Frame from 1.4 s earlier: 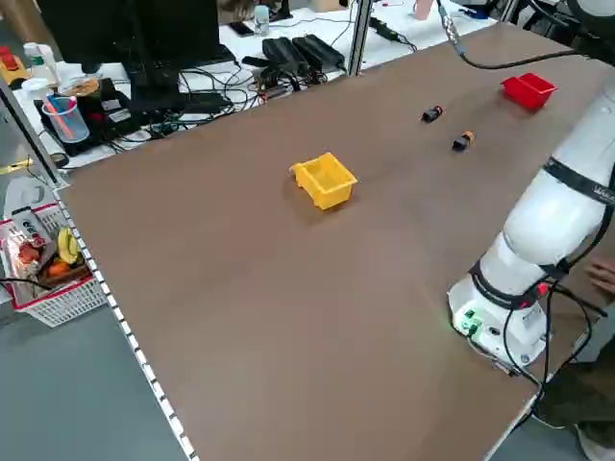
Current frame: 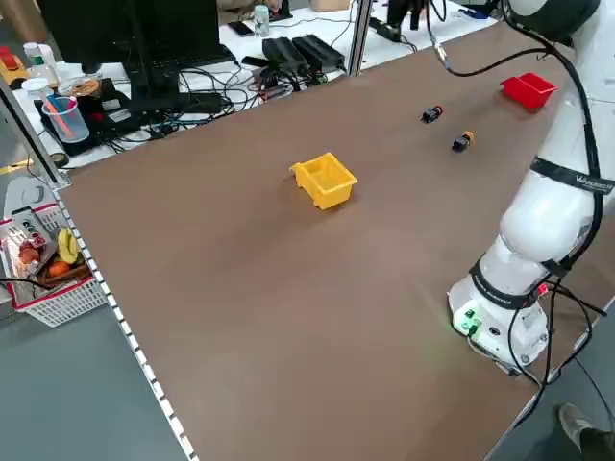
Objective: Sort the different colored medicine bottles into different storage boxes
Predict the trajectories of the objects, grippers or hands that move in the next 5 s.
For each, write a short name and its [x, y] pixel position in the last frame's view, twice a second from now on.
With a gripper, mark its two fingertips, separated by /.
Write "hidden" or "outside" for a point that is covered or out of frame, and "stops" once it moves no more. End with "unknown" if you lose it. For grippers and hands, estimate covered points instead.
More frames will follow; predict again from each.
dark bottle with orange cap: [463, 141] [463, 141] [463, 141] [463, 141] [463, 141] [463, 141] [458, 135] [446, 118] [433, 102] [403, 118] [368, 143]
left gripper: [394, 34]/[414, 29] [428, 59]/[448, 60] [456, 83]/[475, 90] [456, 105]/[475, 115] [457, 126]/[476, 140] [456, 138]/[474, 151] [450, 137]/[466, 148] [437, 120]/[450, 129] [424, 104]/[434, 110] [395, 119]/[401, 125] [361, 141]/[364, 148]

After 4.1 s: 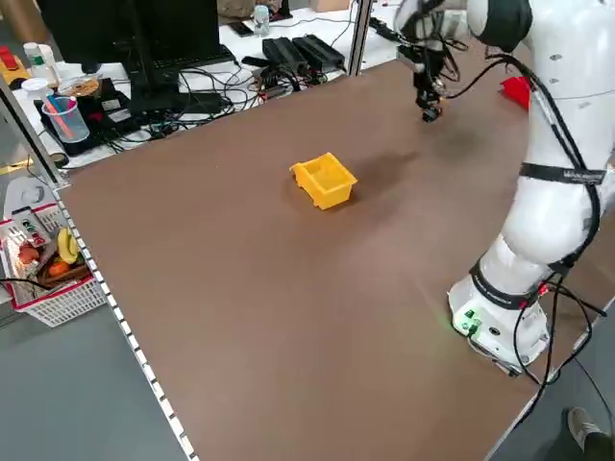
dark bottle with orange cap: [430, 99] [396, 123] [361, 148] [327, 172] [323, 184] stops
dark bottle with red cap: [432, 114] [432, 114] [432, 114] [432, 114] [432, 114] [430, 111] [468, 83] [503, 61] [530, 61] [546, 61] hidden
left gripper: [422, 101]/[430, 107] [388, 123]/[394, 130] [355, 145]/[357, 153] [321, 167]/[320, 176] [311, 147]/[313, 156] [317, 81]/[316, 89] outside outside outside outside outside
right gripper: outside outside outside [425, 105]/[448, 114] [423, 109]/[445, 118] [427, 108]/[436, 113] [463, 80]/[473, 84] [497, 58]/[508, 60] [523, 59]/[535, 59] [537, 56]/[551, 54] [532, 46]/[551, 46]

